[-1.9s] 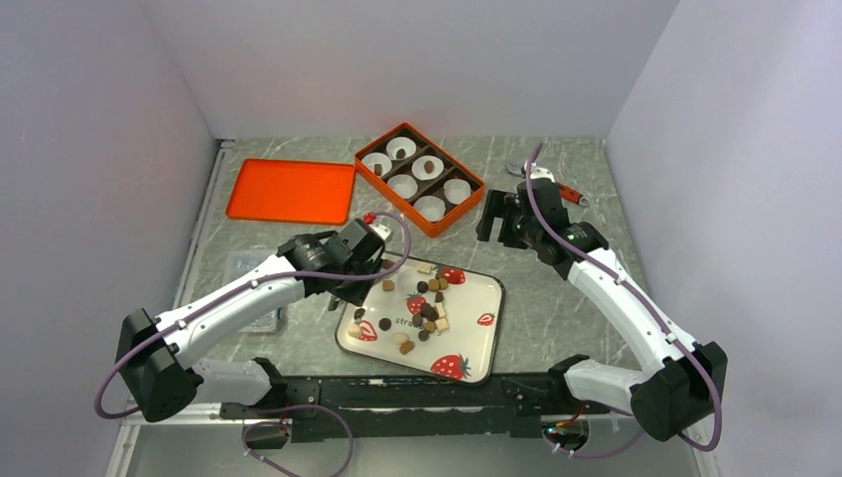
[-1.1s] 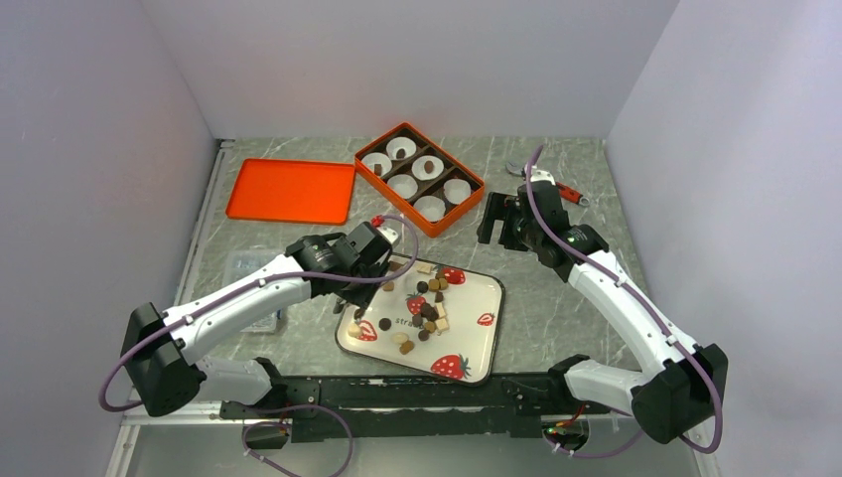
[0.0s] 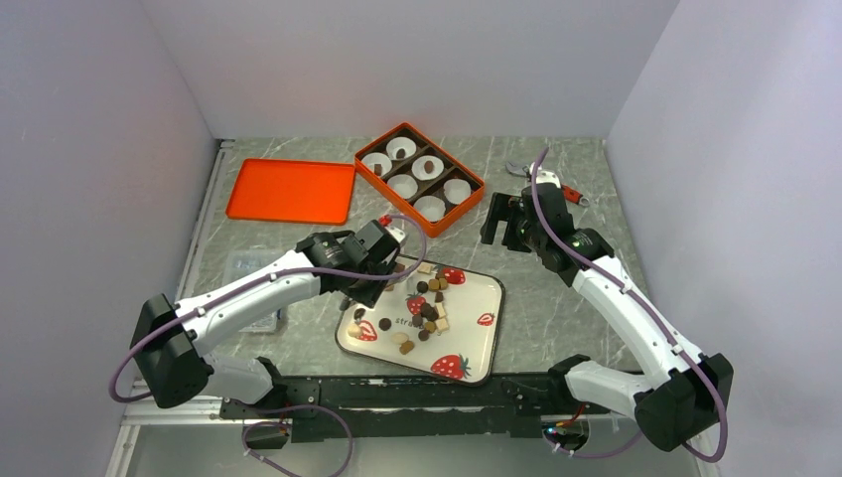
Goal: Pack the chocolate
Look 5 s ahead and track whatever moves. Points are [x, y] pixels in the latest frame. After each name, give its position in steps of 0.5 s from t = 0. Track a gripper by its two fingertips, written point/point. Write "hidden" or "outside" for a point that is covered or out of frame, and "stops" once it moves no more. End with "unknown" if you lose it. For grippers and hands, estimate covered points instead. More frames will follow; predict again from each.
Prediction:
metal tongs: [374, 282] [378, 281] [378, 272] [387, 217] [394, 189] [397, 185] [393, 182] [387, 185] [387, 235] [392, 279] [404, 285]
brown rectangular chocolate: [399, 266] hidden hidden hidden hidden hidden hidden [404, 184] hidden [404, 184] [404, 184]
robot's left gripper: [358, 290]/[372, 299] [361, 290]/[374, 298] [363, 280]/[374, 287] [375, 230]/[385, 236] [380, 198]/[390, 202] [379, 201]/[389, 207] [373, 194]/[391, 202] [367, 191]/[386, 200] [371, 243]/[389, 253] [375, 283]/[393, 292] [384, 295]/[401, 304]

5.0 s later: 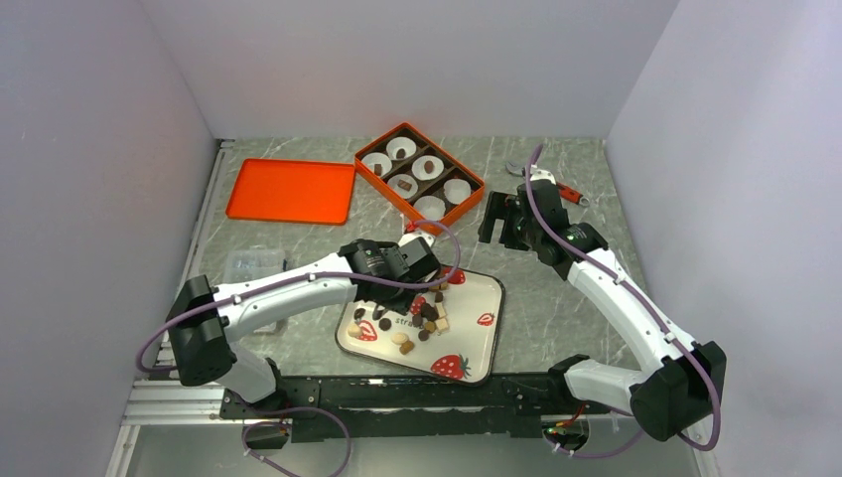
metal tongs: [405, 286] [410, 286] [412, 287] [408, 285] [407, 270] [421, 235] [432, 205] [436, 198] [436, 196] [430, 200] [414, 224]
robot's left gripper: [384, 296]/[401, 304] [389, 296]/[405, 303] [391, 298]/[403, 304] [385, 296]/[395, 301] [385, 285]/[396, 291] [399, 240]/[410, 245] [421, 212]/[430, 217] [425, 210]/[435, 215] [425, 208]/[439, 215] [416, 196]/[431, 203] [401, 235]/[416, 244]

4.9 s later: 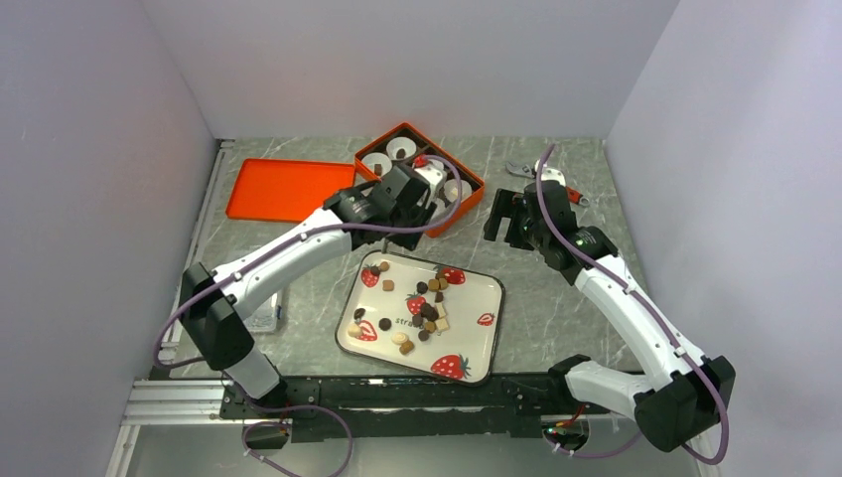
metal tongs: [416, 220] [401, 260] [397, 283] [399, 291] [399, 294] [401, 295] [401, 295] [401, 293] [396, 284] [397, 246] [412, 207]
caramel-colored chocolate: [433, 285] [433, 285] [433, 285] [433, 285] [433, 285] [433, 284] [434, 282] [433, 281] [432, 266] [432, 224] [435, 191]
robot's left gripper: [402, 229]/[416, 238] [386, 271]/[400, 282] [379, 292]/[392, 304] [381, 297]/[393, 308] [383, 300]/[395, 311] [386, 301]/[397, 312] [387, 302]/[395, 310] [382, 301]/[390, 308] [380, 293]/[388, 301] [385, 253]/[394, 260] [398, 219]/[407, 224]

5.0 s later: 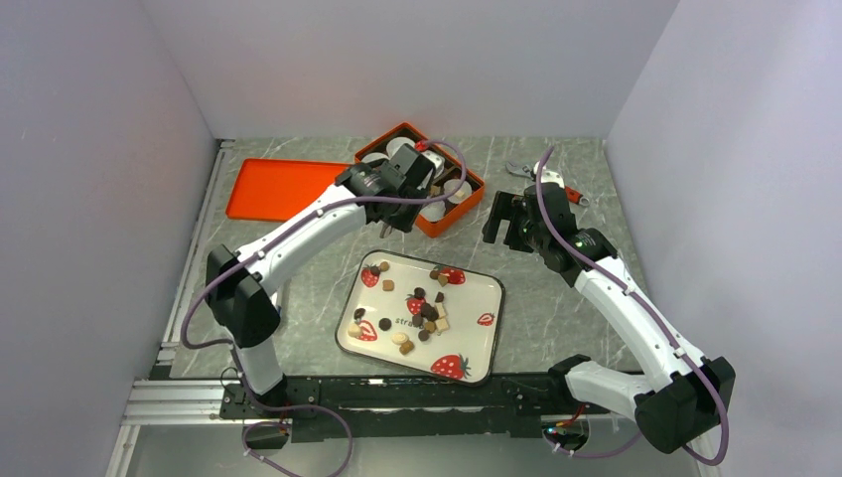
metal tongs: [412, 207] [414, 203] [416, 202] [415, 206] [413, 205] [422, 199] [482, 211] [501, 220] [508, 232] stops
caramel-colored chocolate: [435, 191] hidden hidden hidden [430, 208] [430, 208] hidden hidden [430, 208] hidden [430, 208]
robot's left gripper: [398, 219]/[407, 224] [400, 219]/[408, 224] [399, 218]/[408, 223] [397, 223]/[407, 228] [396, 222]/[407, 228] [402, 208]/[414, 215] [476, 223]/[486, 231] [495, 226]/[505, 234] [493, 235]/[508, 250] [488, 229]/[509, 249] [447, 154]/[470, 166]
robot's right gripper: [485, 229]/[524, 236] [486, 228]/[524, 236] [486, 228]/[524, 236] [486, 228]/[524, 236] [486, 228]/[524, 236] [490, 221]/[529, 230] [536, 193]/[575, 212] [543, 204]/[582, 224] [535, 204]/[575, 224] [533, 205]/[572, 224] [527, 192]/[568, 209]

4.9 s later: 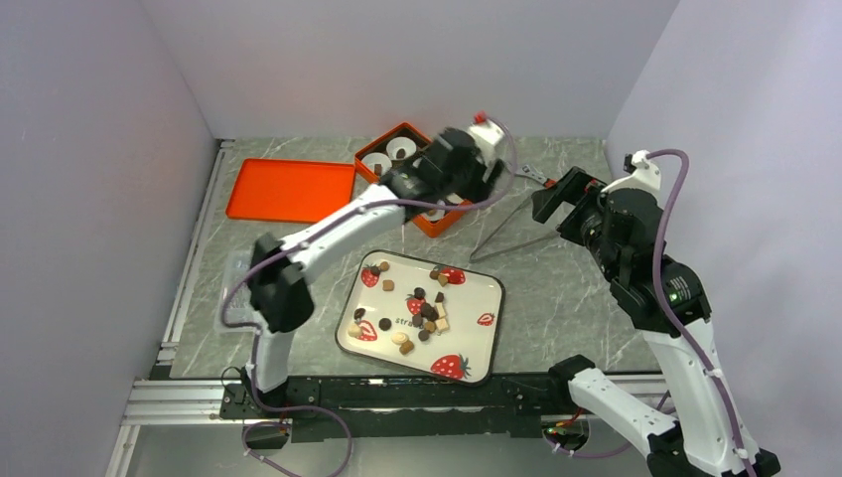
flat orange lid: [291, 191] [291, 191] [291, 191] [291, 191] [291, 191] [301, 168] [316, 144] [350, 113] [406, 64] [432, 65] [439, 65]
robot's left gripper: [468, 172]/[491, 188] [348, 179]/[365, 181] [341, 194]/[351, 194] [346, 202]/[354, 203] [349, 204]/[349, 204] [341, 166]/[341, 166] [347, 141]/[347, 141] [372, 109]/[372, 109] [407, 51]/[407, 51] [431, 39]/[431, 39] [439, 38]/[439, 38]
robot's right gripper: [534, 193]/[574, 211] [497, 194]/[537, 205] [486, 196]/[525, 204] [480, 199]/[520, 207] [475, 202]/[513, 209] [467, 192]/[504, 201] [454, 171]/[488, 181] [456, 146]/[475, 156] [455, 128]/[453, 140] [454, 102]/[439, 114] [446, 91]/[428, 104]

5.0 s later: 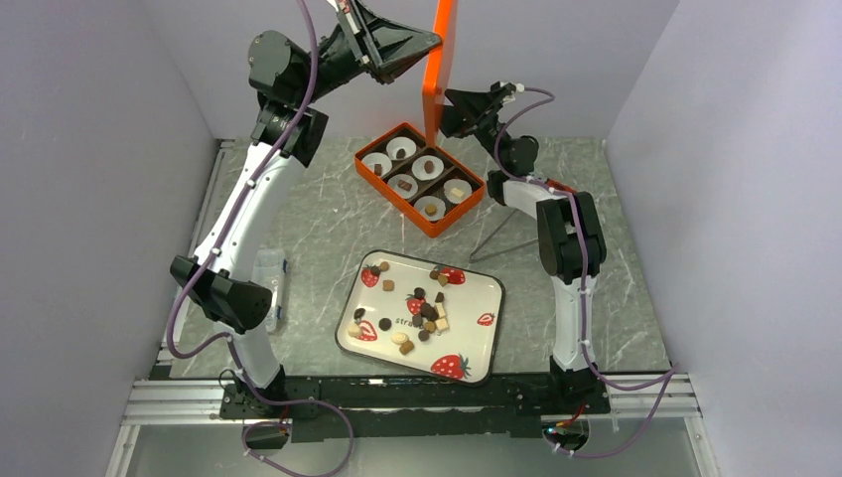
brown rectangular chocolate: [404, 184] [404, 184] [404, 184] [404, 184] [404, 184] [404, 184] [404, 184] [404, 184] [404, 185] [406, 192] [410, 208]
caramel-colored chocolate: [430, 208] [430, 208] [430, 208] [430, 208] [430, 208] [430, 208] [430, 208] [430, 208] [431, 209] [435, 213] [446, 222]
flat orange lid: [439, 65] [436, 68] [424, 70] [427, 77] [433, 90] [450, 109] [471, 125] [481, 133] [480, 138] [477, 139] [472, 144]
orange box with paper cups: [420, 179] [420, 179] [420, 179] [420, 179] [420, 179] [420, 179] [420, 179] [420, 179] [420, 179] [420, 184] [420, 197]
robot's left gripper: [439, 37]/[439, 37] [426, 37]/[426, 37] [375, 31]/[375, 31] [352, 38]/[352, 38] [357, 50]/[351, 44] [354, 98]/[345, 79] [336, 110]/[342, 102] [353, 159]/[360, 153] [355, 155]/[360, 151] [353, 164]/[357, 162] [351, 192]/[353, 191]
robot's right gripper: [446, 91]/[428, 104] [447, 87]/[427, 100] [460, 88]/[440, 99] [473, 99]/[462, 105] [489, 112]/[485, 115] [502, 125]/[499, 127] [504, 133]/[503, 137] [508, 139]/[509, 143] [506, 144]/[507, 148] stops

